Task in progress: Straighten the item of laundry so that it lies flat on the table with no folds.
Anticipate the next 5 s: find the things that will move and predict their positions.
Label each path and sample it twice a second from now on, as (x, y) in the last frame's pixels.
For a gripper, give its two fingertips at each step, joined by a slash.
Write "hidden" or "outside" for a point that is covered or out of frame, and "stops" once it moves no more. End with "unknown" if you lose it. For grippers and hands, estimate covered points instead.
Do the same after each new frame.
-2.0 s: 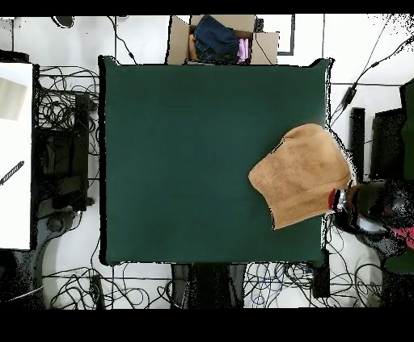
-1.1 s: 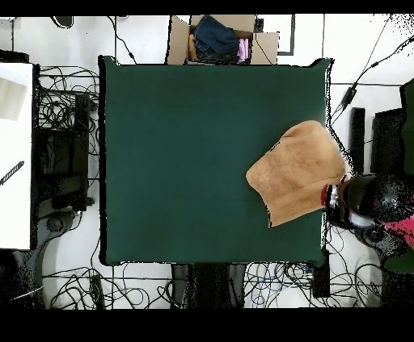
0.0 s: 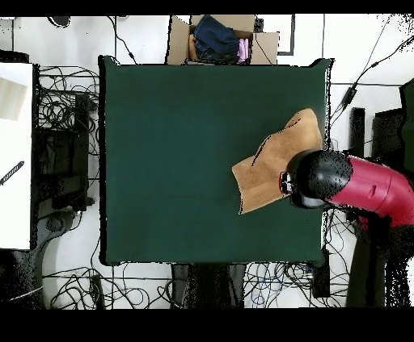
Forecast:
tan towel: (280, 162) (277, 161) (275, 161) (272, 162) (271, 163) (271, 164) (270, 166) (268, 166) (264, 166) (257, 165) (251, 165)
gripper: (301, 185)/(301, 185) (294, 186)/(294, 186) (284, 185)/(284, 185) (274, 185)/(274, 185) (268, 188)/(268, 188) (263, 192)/(263, 192) (256, 192)/(256, 192) (252, 194)/(252, 194) (244, 195)/(244, 195) (237, 194)/(237, 194) (233, 195)/(233, 195)

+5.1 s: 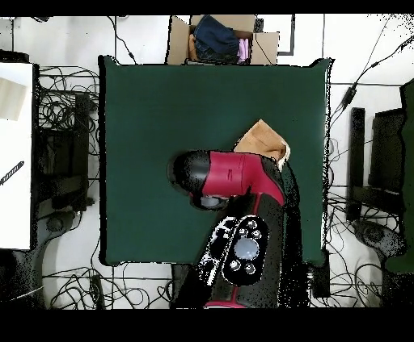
tan towel: (250, 165) (249, 165) (249, 164) (248, 163) (247, 162) (246, 160) (245, 159) (244, 158) (243, 156) (241, 154) (240, 153)
gripper: (231, 195)/(231, 195) (226, 194)/(226, 194) (223, 192)/(223, 192) (218, 186)/(218, 186) (215, 179)/(215, 179) (211, 174)/(211, 174) (207, 169)/(207, 169) (204, 164)/(204, 164) (201, 159)/(201, 159) (198, 154)/(198, 154) (196, 150)/(196, 150)

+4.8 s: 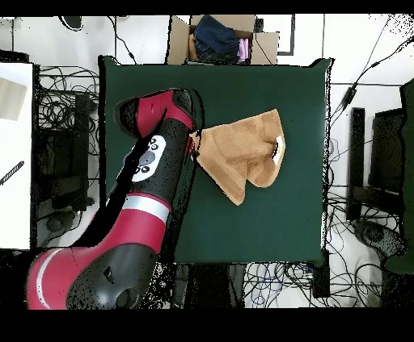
tan towel: (241, 154) (238, 152) (234, 151) (231, 150) stops
gripper: (197, 152)/(197, 152) (194, 149)/(194, 149) (189, 146)/(189, 146) (187, 145)/(187, 145) (183, 144)/(183, 144) (183, 144)/(184, 145) (180, 142)/(188, 144) (191, 138)/(200, 142) (208, 148)/(218, 154) (219, 158)/(229, 165) (234, 166)/(243, 173)

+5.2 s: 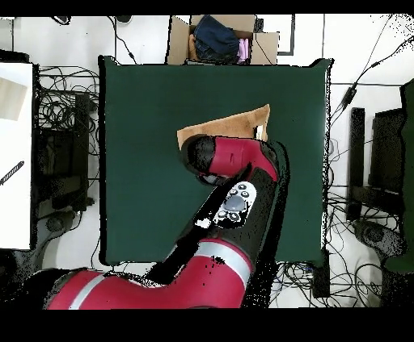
gripper: (239, 172)/(249, 179) (233, 177)/(244, 183) (228, 177)/(239, 182) (230, 177)/(240, 182) (230, 179)/(241, 183) (227, 179)/(238, 183) (221, 187)/(232, 192) (214, 197)/(226, 202) (215, 202)/(226, 207) (217, 206)/(227, 210) (219, 205)/(230, 209)

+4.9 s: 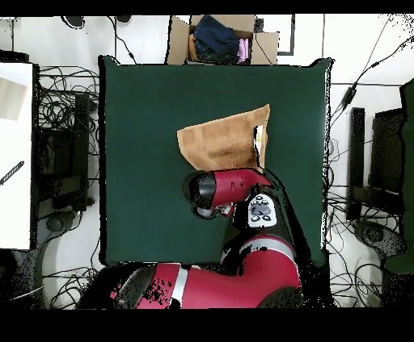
gripper: (219, 205)/(229, 210) (220, 204)/(230, 208) (218, 200)/(229, 204) (223, 197)/(234, 199) (237, 202)/(249, 204) (246, 203)/(257, 204) (253, 206)/(264, 208) (255, 208)/(266, 212) stops

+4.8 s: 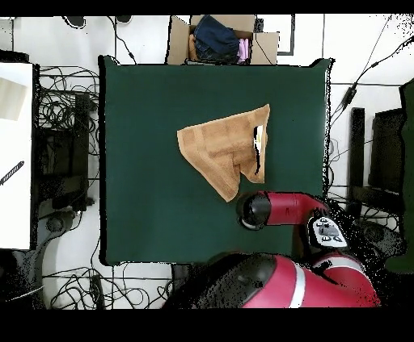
gripper: (253, 207)/(264, 213) (251, 206)/(261, 211) (243, 202)/(253, 208) (235, 197)/(245, 202) (232, 195)/(242, 200) (232, 194)/(242, 200) (225, 191)/(235, 196) (223, 196)/(234, 200) (229, 193)/(240, 197) (230, 191)/(241, 196) (230, 189)/(241, 194)

